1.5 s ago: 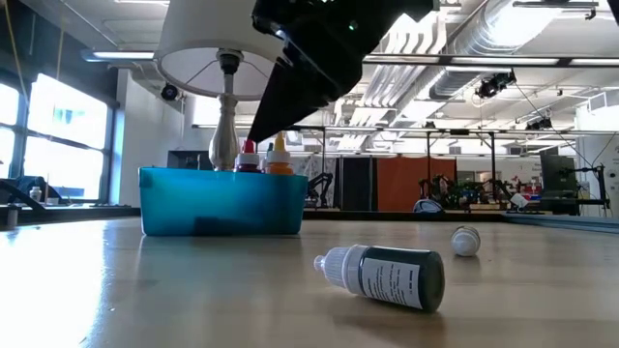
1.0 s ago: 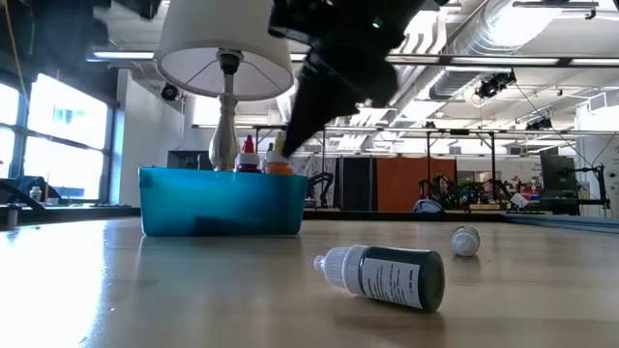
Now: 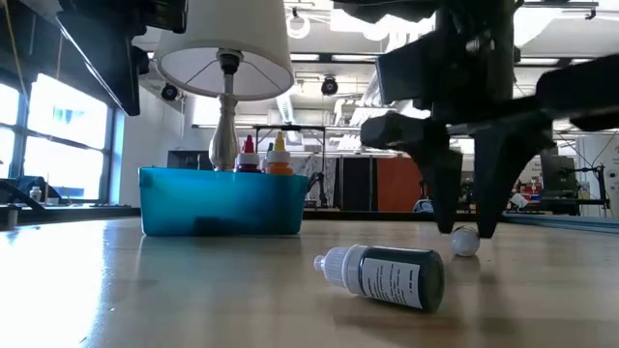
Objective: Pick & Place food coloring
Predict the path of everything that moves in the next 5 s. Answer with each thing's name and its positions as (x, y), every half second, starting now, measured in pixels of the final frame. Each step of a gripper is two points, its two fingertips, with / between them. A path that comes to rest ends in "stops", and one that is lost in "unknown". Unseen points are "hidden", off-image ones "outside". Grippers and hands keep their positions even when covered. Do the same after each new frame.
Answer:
small white-capped bottle: (465, 241) (359, 197) (252, 153) (189, 127) hidden hidden hidden hidden hidden hidden hidden
robot's left gripper: (139, 112)/(133, 100) (138, 112)/(133, 100) (148, 46)/(145, 34) (124, 28)/(120, 13) outside outside outside outside outside outside outside
robot's right gripper: (478, 249)/(444, 244) (431, 268)/(418, 265) (209, 101)/(213, 101) (186, 160)/(192, 155) (177, 160)/(187, 154) (214, 181)/(221, 172) (215, 133)/(222, 125) (235, 97)/(241, 89) (263, 101)/(267, 95) stops

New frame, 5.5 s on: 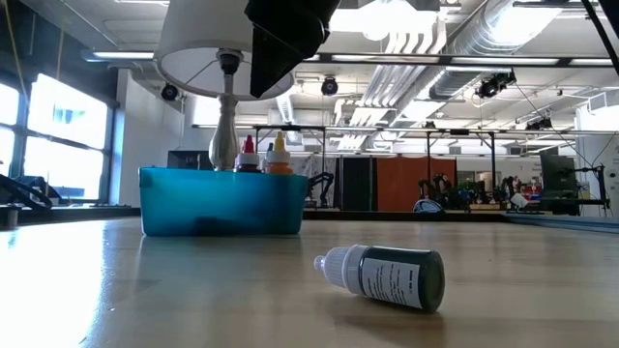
robot's left gripper: outside outside outside outside outside outside outside outside outside outside (202, 166)/(205, 167)
robot's right gripper: (257, 104)/(262, 98) (262, 107)/(266, 101) (263, 110)/(268, 104) (267, 119)/(271, 113) (265, 120)/(268, 115) (264, 120)/(268, 115) (264, 120)/(268, 115) (265, 120)/(268, 115) (267, 120)/(271, 115) (360, 66)/(364, 61) (409, 51)/(411, 48)

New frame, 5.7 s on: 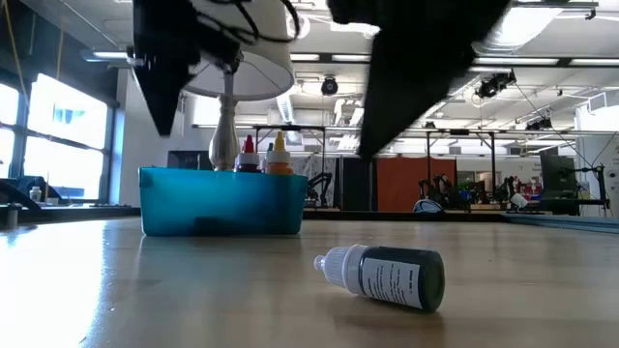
dark green food coloring bottle: (383, 276) (383, 276) (383, 276) (383, 276) (383, 276) (383, 276) (383, 276) (383, 276) (383, 276) (393, 275) (319, 212)
robot's left gripper: (166, 137)/(168, 140) (167, 37)/(170, 35) (145, 36)/(148, 29) (134, 54)/(137, 45) (113, 74)/(110, 67) (115, 73)/(112, 66) (124, 70)/(123, 63) (125, 69)/(124, 62) (125, 69)/(124, 62) (125, 69)/(124, 63) (120, 56)/(119, 46)
robot's right gripper: (361, 168)/(363, 168) outside/(304, 5) outside/(341, 41) (353, 84)/(361, 115) (357, 134)/(364, 147) (349, 137)/(356, 156) (331, 98)/(347, 128) (353, 193)/(368, 201) (333, 255)/(351, 259) (355, 315)/(368, 308) (290, 252)/(296, 253)

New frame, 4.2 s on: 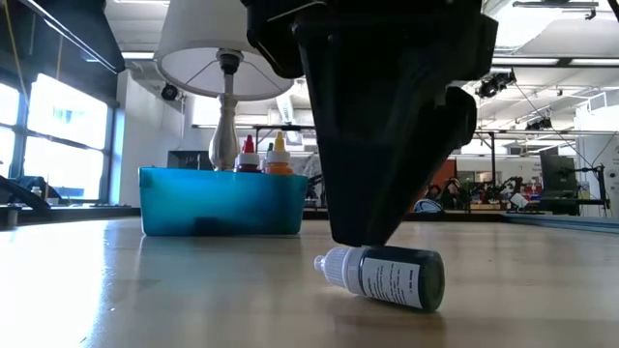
dark green food coloring bottle: (383, 276) (399, 274) (266, 171) hidden hidden hidden hidden hidden hidden hidden hidden
robot's left gripper: (125, 69)/(124, 62) (125, 69)/(124, 63) (137, 18)/(137, 3) outside outside (100, 34)/(76, 11) outside (155, 87)/(137, 73) (158, 93)/(142, 81) stops
robot's right gripper: (345, 258)/(361, 261) (358, 333)/(366, 323) (191, 138)/(199, 141) (184, 140)/(195, 141) (257, 38)/(265, 44) (385, 23)/(375, 30) (479, 39)/(467, 47) (468, 58)/(466, 64) (466, 63)/(465, 69) stops

